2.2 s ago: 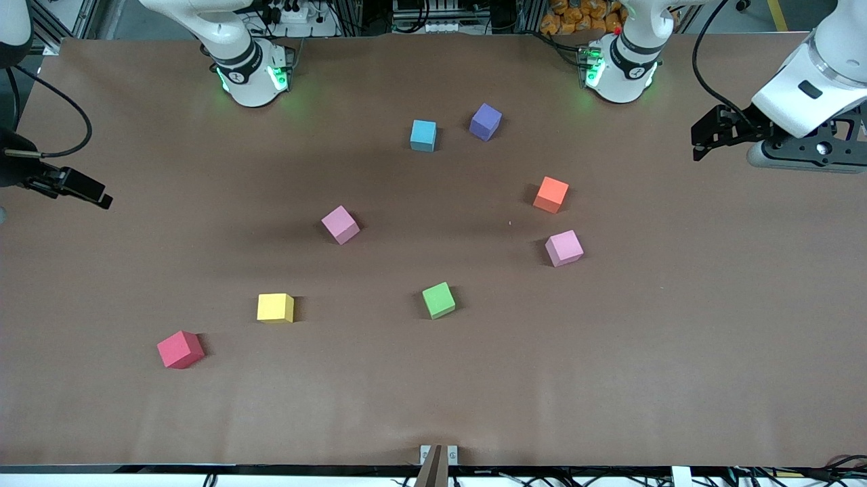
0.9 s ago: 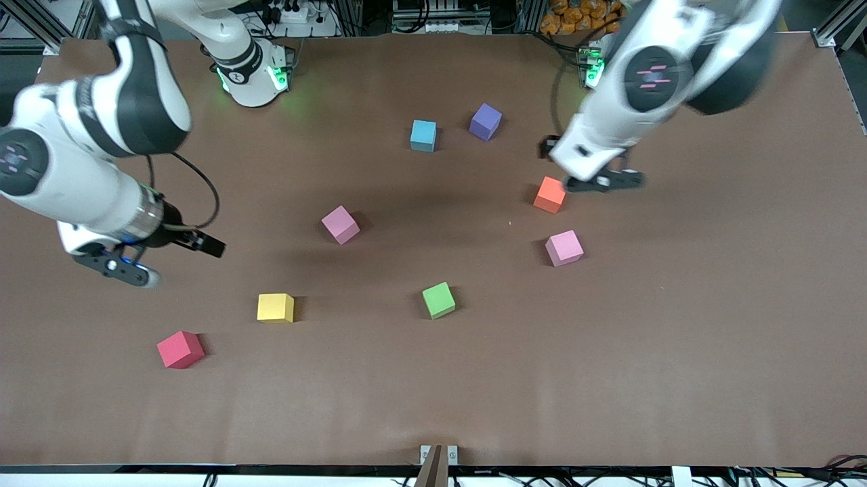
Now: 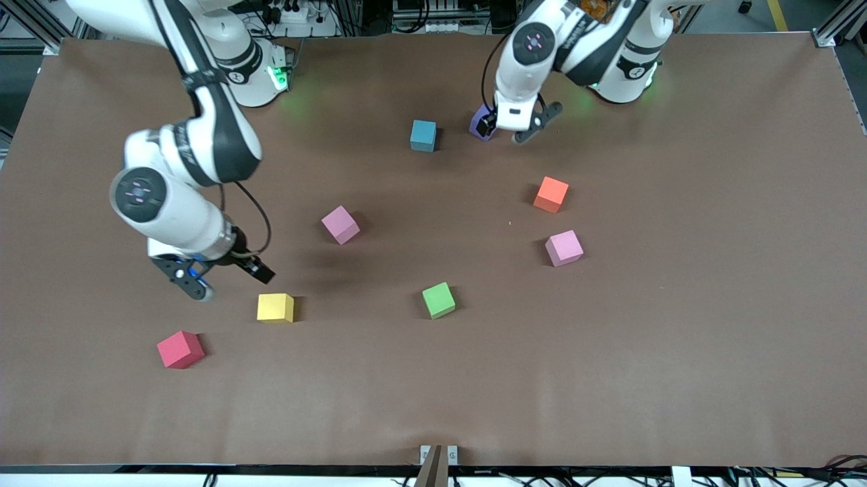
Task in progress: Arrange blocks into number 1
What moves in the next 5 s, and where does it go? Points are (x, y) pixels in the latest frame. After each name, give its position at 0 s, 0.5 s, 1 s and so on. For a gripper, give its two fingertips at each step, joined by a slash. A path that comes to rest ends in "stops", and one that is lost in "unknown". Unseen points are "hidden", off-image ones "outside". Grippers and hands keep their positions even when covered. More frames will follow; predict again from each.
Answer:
light blue block: (423, 135) (423, 135) (423, 135) (423, 135) (423, 135) (423, 135) (423, 135) (416, 143) (406, 154) (406, 160) (401, 160)
pink block: (340, 225) (340, 225) (340, 225) (340, 225) (340, 225) (340, 225) (340, 225) (338, 226) (336, 227) (324, 237) (322, 238)
robot's left gripper: (487, 133)/(513, 111) (471, 117)/(492, 93) (434, 105)/(466, 94) (412, 122)/(446, 119) (405, 133)/(437, 129) (408, 137)/(440, 135) (408, 139)/(434, 138) (405, 141)/(425, 140) (395, 156)/(415, 157) (395, 161)/(414, 163) (390, 163)/(409, 165)
robot's right gripper: (239, 250)/(269, 275) (273, 251)/(298, 277) (303, 228)/(330, 251) (317, 214)/(345, 234) (319, 210)/(346, 229) (321, 213)/(344, 229) (323, 216)/(346, 231) (327, 220)/(344, 231) (325, 227)/(344, 236) (313, 237)/(333, 244) (312, 240)/(332, 245)

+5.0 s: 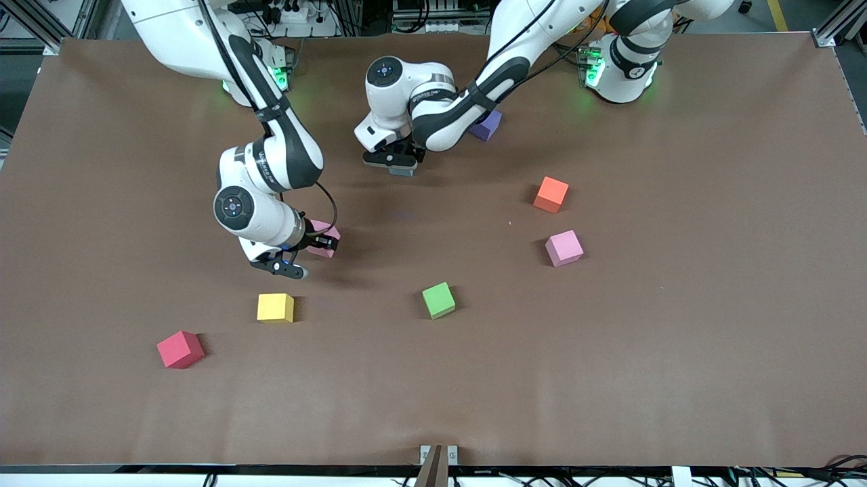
pink block: (322, 238) (322, 238) (323, 238) (336, 234) (354, 227) (387, 206) (396, 193) (401, 182) stops
robot's left gripper: (390, 163)/(409, 165) (387, 161)/(413, 162) (383, 161)/(416, 159) (400, 161)/(433, 149) (448, 149)/(476, 128) (473, 138)/(495, 114) stops
robot's right gripper: (312, 240)/(332, 245) (312, 240)/(332, 245) (313, 240)/(333, 245) (324, 236)/(345, 240) (344, 228)/(365, 232) (379, 206)/(400, 209) (390, 190)/(411, 191) (392, 183)/(413, 184) (390, 183)/(411, 184) (377, 190)/(410, 192) (295, 252)/(333, 247)

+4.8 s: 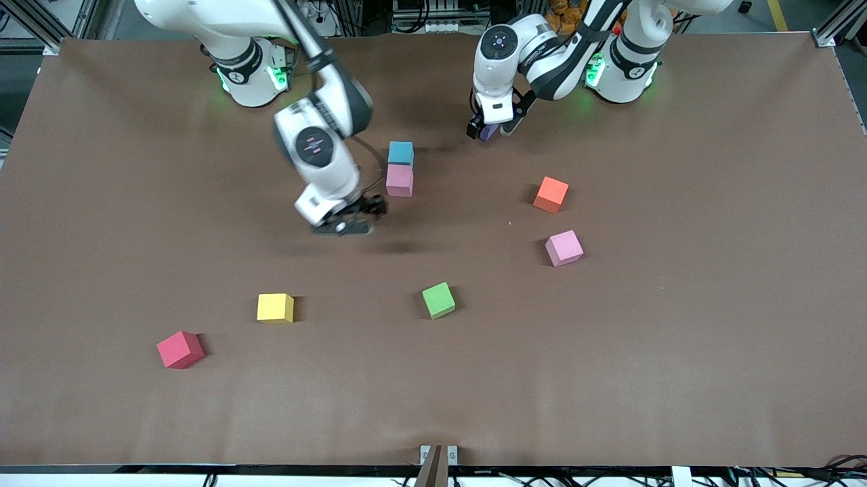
purple block: (485, 122) (485, 122) (485, 122) (485, 122) (484, 124) (477, 133) (454, 125) (424, 119) (411, 121) (406, 120) (405, 133)
yellow block: (275, 308) (275, 308) (275, 308) (275, 308) (275, 309) (278, 309) (275, 312) (280, 307) (297, 294) stops
robot's left gripper: (476, 135)/(494, 111) (478, 134)/(496, 110) (474, 130)/(492, 106) (472, 130)/(490, 107) (474, 130)/(489, 110) (472, 138)/(486, 123) (442, 124)/(460, 115) (411, 115)/(431, 111) (399, 120)/(419, 118) (397, 113)/(417, 112) (396, 125)/(416, 125)
robot's right gripper: (339, 219)/(375, 218) (265, 280)/(303, 276) (247, 308)/(286, 307) (247, 315)/(286, 313) (251, 314)/(288, 312) (260, 307)/(295, 307) (268, 308)/(291, 310) (268, 306)/(292, 308) (291, 286)/(315, 288) stops

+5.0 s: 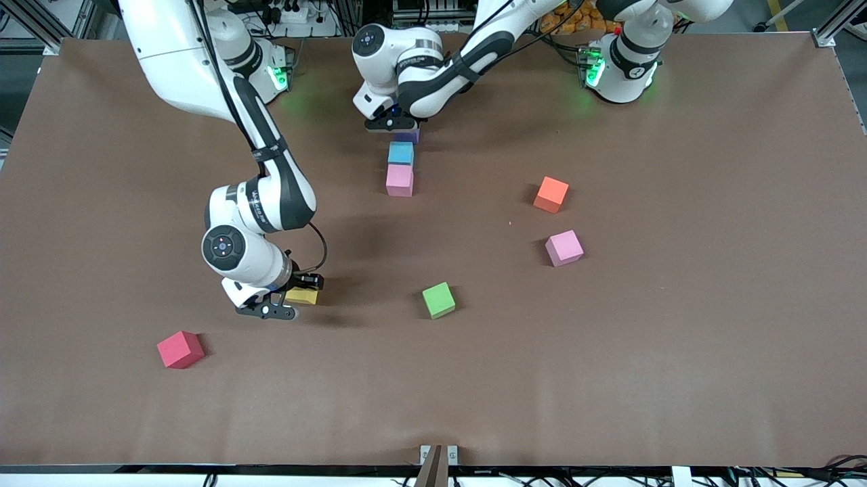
yellow block: (302, 289) (302, 289) (303, 289) (304, 289) (305, 289) (308, 288) (304, 283) (331, 265) (361, 245) (390, 225) (398, 210)
robot's left gripper: (396, 124)/(416, 124) (395, 126)/(414, 126) (391, 130)/(411, 129) (392, 131)/(412, 130) (391, 132)/(416, 130) (384, 131)/(415, 128) (385, 121)/(418, 115) (438, 194)/(474, 178) (505, 260)/(540, 239) (540, 277)/(571, 257) (557, 262)/(586, 244)
robot's right gripper: (292, 284)/(316, 286) (292, 284)/(316, 287) (292, 285)/(316, 287) (292, 285)/(316, 288) (297, 284)/(320, 287) (299, 284)/(322, 286) (295, 278)/(319, 279) (305, 273)/(329, 273) (358, 247)/(382, 247) (381, 221)/(404, 220) (389, 207)/(411, 206)

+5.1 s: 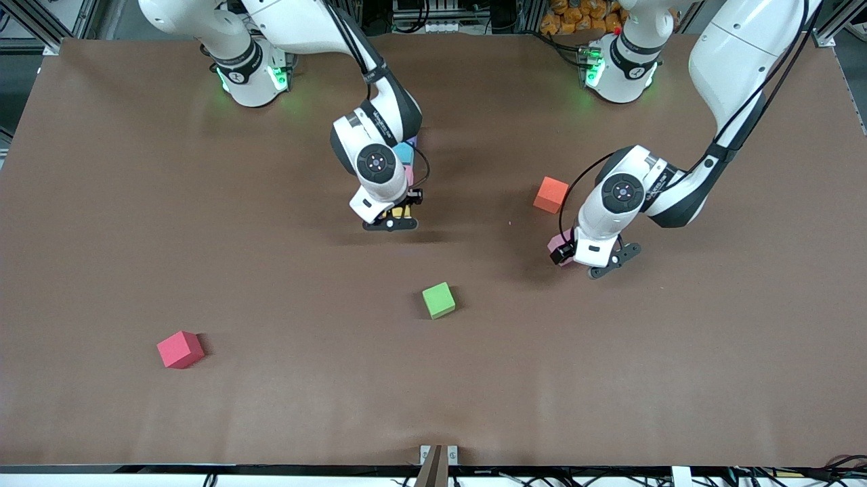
pink block: (564, 248) (566, 248) (569, 248) (563, 247) (520, 239) (467, 228) (438, 229) (423, 231) (414, 230) (409, 227) (403, 224)
robot's left gripper: (560, 260)/(588, 243) (555, 257)/(584, 240) (552, 253)/(577, 238) (553, 253)/(571, 242) (510, 243)/(530, 233) (448, 227)/(469, 221) (425, 229)/(445, 226) (408, 234)/(429, 232) (400, 225)/(421, 224) (397, 223)/(417, 221) (390, 221)/(410, 219)
robot's right gripper: (387, 204)/(409, 203) (390, 196)/(412, 194) (386, 195)/(416, 194) (359, 204)/(394, 203) (272, 250)/(312, 242) (190, 256)/(237, 254) (88, 227)/(136, 233) (61, 205)/(108, 214) (63, 191)/(109, 201) (80, 192)/(125, 202) (63, 194)/(112, 204)

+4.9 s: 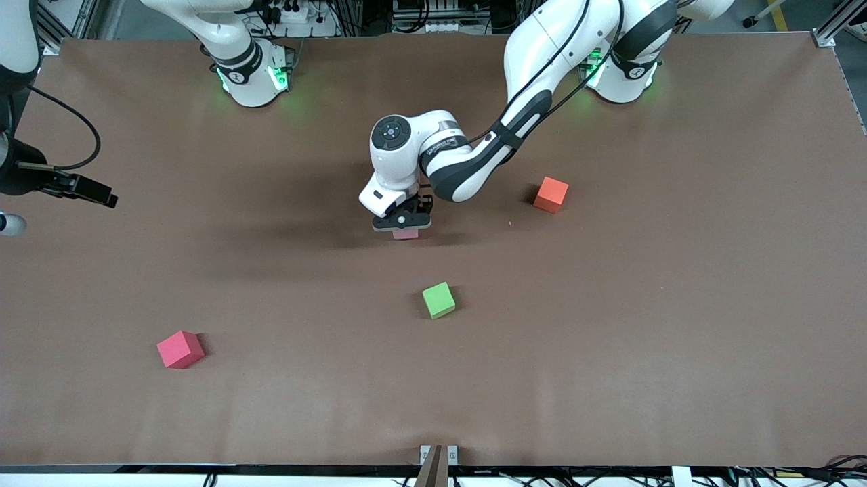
robot's left gripper: (392, 220)/(413, 219) (386, 220)/(407, 218) (386, 218)/(407, 217) (385, 217)/(408, 215) (377, 213)/(411, 211) (380, 213)/(415, 208) (450, 257)/(489, 239) (544, 282)/(586, 260) (593, 260)/(639, 246) (672, 220)/(724, 208) (703, 189)/(762, 183)
robot's right gripper: (66, 194)/(114, 203) (62, 195)/(111, 204) (63, 195)/(112, 204) (65, 195)/(114, 204) (66, 196)/(115, 204) (66, 196)/(116, 204) (66, 196)/(115, 205) (62, 198)/(112, 205) (46, 203)/(100, 206) (40, 209)/(95, 212) (36, 209)/(91, 213)

